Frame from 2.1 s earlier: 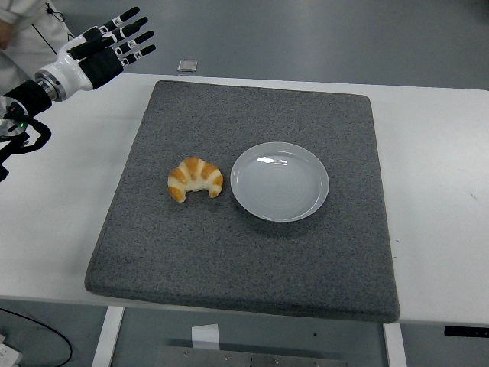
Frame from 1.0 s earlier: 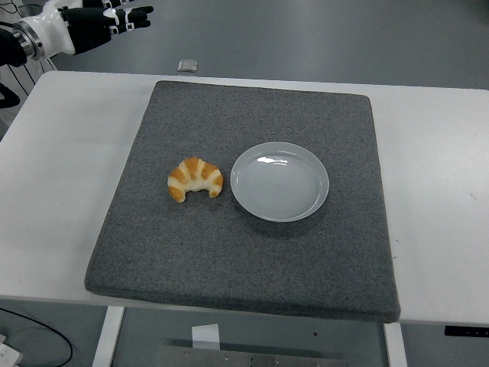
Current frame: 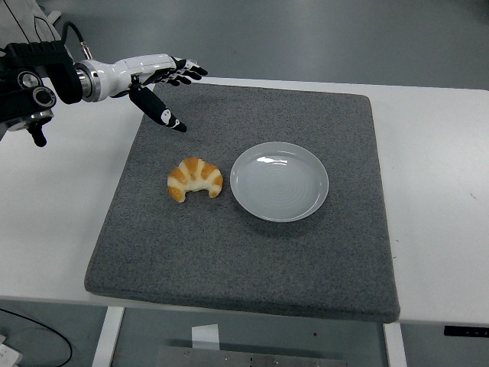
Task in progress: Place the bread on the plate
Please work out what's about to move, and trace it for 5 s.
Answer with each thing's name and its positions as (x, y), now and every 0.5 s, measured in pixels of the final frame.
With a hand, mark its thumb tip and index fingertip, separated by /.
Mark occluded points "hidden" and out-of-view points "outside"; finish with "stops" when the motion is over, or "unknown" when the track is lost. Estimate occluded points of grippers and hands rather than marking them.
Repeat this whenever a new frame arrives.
croissant: (196, 178) (196, 178) (196, 178) (196, 178) (196, 178) (196, 178) (195, 177) (193, 171) (185, 152) (184, 103) (201, 69)
five-fingered robot hand: (186, 129)/(207, 73) (183, 157)/(213, 103) (186, 174)/(221, 123) (194, 194)/(228, 145) (199, 195)/(230, 147) (199, 195)/(227, 153) (199, 192)/(220, 168) (197, 184)/(217, 163) (189, 164)/(211, 145) (189, 118)/(212, 97) (207, 86)/(231, 63)

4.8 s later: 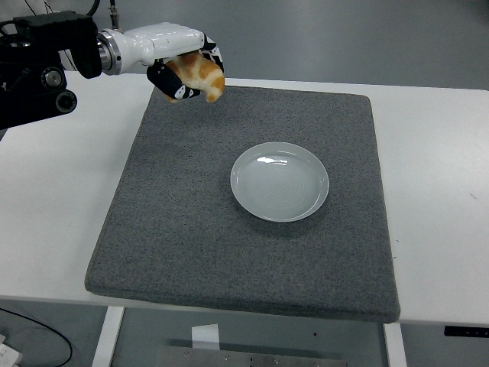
croissant: (194, 76) (210, 59) (250, 82) (265, 130) (270, 163) (274, 171) (273, 177) (273, 175) (280, 175) stops
five-fingered robot hand: (199, 93)/(223, 70) (217, 78)/(242, 54) (255, 101)/(282, 78) (269, 146)/(294, 126) (273, 176)/(298, 159) (276, 183)/(300, 166) (276, 189)/(299, 172) (275, 187)/(298, 170) (272, 197)/(311, 162) (277, 194)/(318, 153) (283, 158)/(307, 104)

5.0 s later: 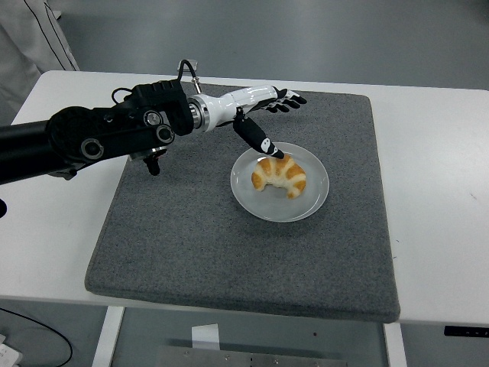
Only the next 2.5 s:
five-fingered robot hand: (283, 157)/(306, 102) (258, 101)/(262, 49) (226, 59)/(220, 14) (192, 42)/(187, 7) (171, 32)/(168, 5) (163, 27)/(160, 2)

